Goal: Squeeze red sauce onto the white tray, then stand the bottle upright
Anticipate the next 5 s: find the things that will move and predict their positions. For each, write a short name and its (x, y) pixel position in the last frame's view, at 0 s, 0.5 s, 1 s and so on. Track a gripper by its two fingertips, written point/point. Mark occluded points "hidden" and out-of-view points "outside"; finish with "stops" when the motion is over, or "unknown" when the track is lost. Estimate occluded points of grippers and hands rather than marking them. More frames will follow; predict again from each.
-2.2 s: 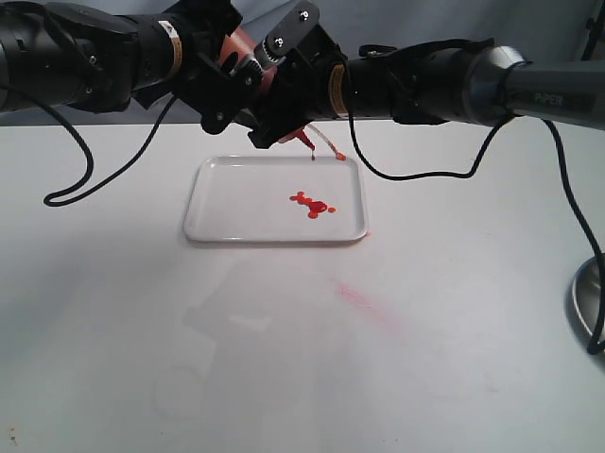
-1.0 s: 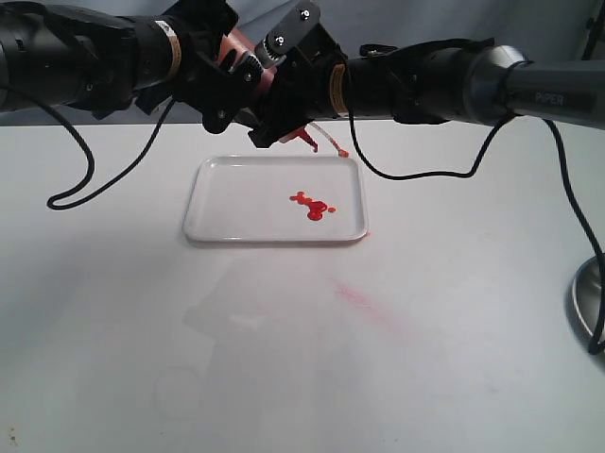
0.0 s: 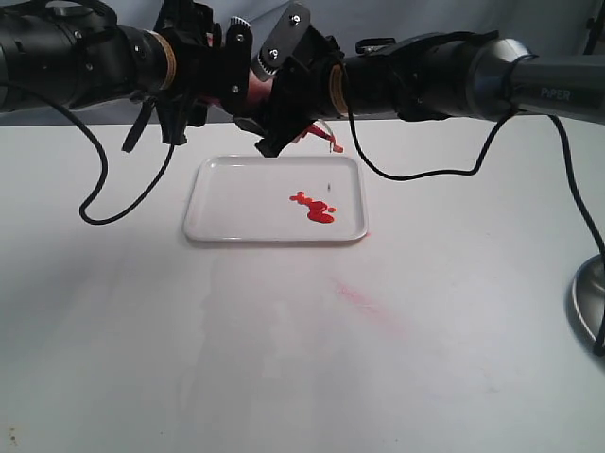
red sauce squeeze bottle: (255, 93) (251, 96) (246, 97) (246, 98) (261, 102) (280, 103) (297, 99) (320, 100) (375, 109) (428, 157) (456, 187)
robot's left gripper: (223, 32)/(219, 97) (215, 30)/(234, 114) (182, 32)/(207, 115) outside/(138, 72) outside/(139, 70) outside/(140, 69) outside/(140, 69) outside/(142, 66) outside/(148, 62) outside/(161, 66) outside/(169, 56)
robot's right gripper: (231, 120)/(256, 81) (236, 119)/(262, 81) (233, 127)/(258, 89) (236, 129)/(257, 87) (258, 129)/(273, 82) (262, 146)/(259, 94) (291, 124)/(275, 74) (331, 97)/(293, 61) (390, 97)/(341, 68) (473, 169)/(420, 147) (483, 208)/(431, 181)

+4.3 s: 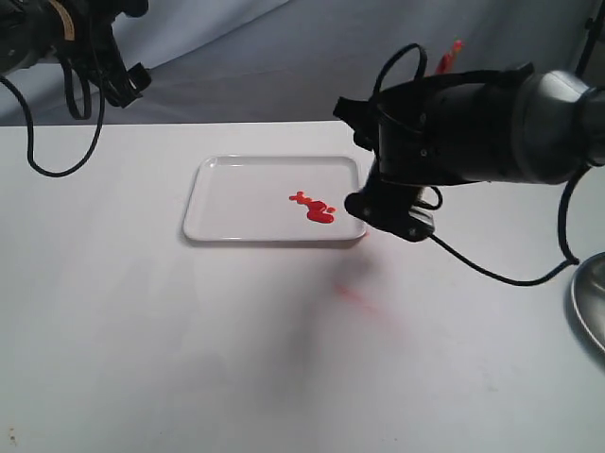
red sauce squeeze bottle: (417, 144) (445, 175) (473, 206) (450, 206) (358, 262) (337, 276) (325, 277) (317, 281) stops
robot's left gripper: (100, 1)/(153, 74) outside/(168, 58) outside/(169, 56) outside/(171, 54) stops
robot's right gripper: (432, 150)/(380, 128) (479, 180)/(428, 152) (493, 209)/(439, 184) (510, 194)/(457, 163) (357, 258)/(299, 236) (366, 266)/(307, 249) (357, 286)/(273, 244) (344, 294)/(258, 252) (362, 292)/(279, 241) (256, 299)/(197, 202) (218, 220)/(239, 40)

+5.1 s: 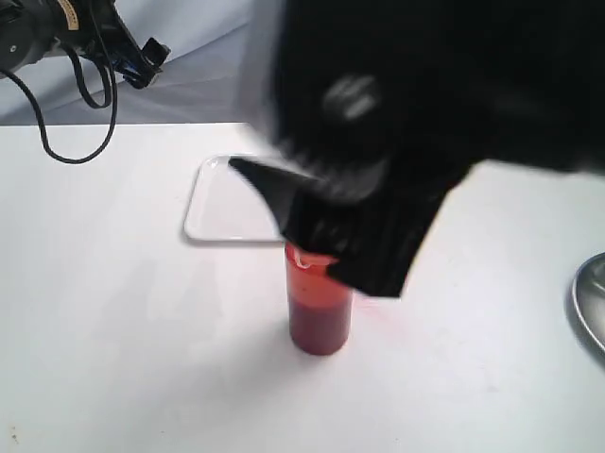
robot's left gripper: outside/(172, 54) outside outside outside outside outside outside outside outside outside outside
robot's right gripper: (247, 140)/outside (548, 111)/outside outside outside outside stops

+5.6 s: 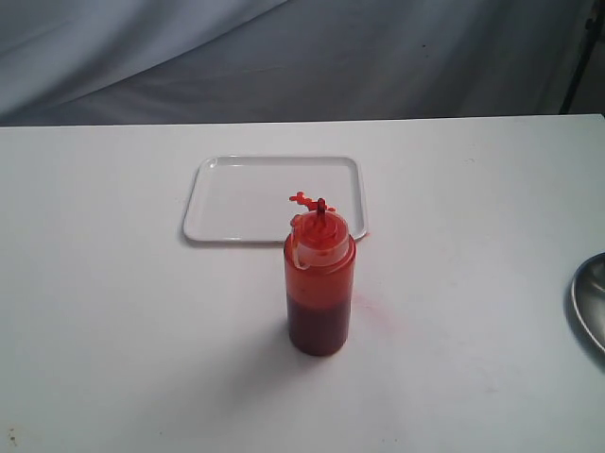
robot's right gripper: outside outside outside outside outside outside (577, 324)/outside outside outside stops

